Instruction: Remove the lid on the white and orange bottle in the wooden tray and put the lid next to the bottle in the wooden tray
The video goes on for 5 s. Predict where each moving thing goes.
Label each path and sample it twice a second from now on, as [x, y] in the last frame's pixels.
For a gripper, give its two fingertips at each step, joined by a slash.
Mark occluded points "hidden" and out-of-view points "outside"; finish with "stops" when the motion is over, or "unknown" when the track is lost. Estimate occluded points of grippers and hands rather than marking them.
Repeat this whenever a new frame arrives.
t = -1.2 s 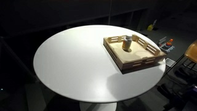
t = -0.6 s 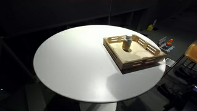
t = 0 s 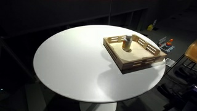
black robot gripper: outside outside outside outside [143, 18]/[153, 17] [139, 21]/[149, 21] [132, 28]/[142, 27] [127, 32]/[137, 30] [123, 35]/[133, 33] [122, 36]/[130, 34] [122, 36]/[130, 35]

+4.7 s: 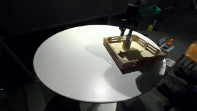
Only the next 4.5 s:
white bottle lid: [129, 36] [129, 36] [129, 36] [129, 36] [129, 35] [129, 33] [128, 30] [131, 34] [133, 40] [132, 49]
black robot gripper: [122, 36]/[130, 35] [123, 36]/[130, 35] [124, 37]/[130, 35] [125, 37]/[130, 35] [126, 37]/[130, 35] [125, 35]/[130, 33] [125, 31]/[130, 29] [128, 35]/[133, 33] [129, 42]/[135, 39] [129, 43]/[137, 40]

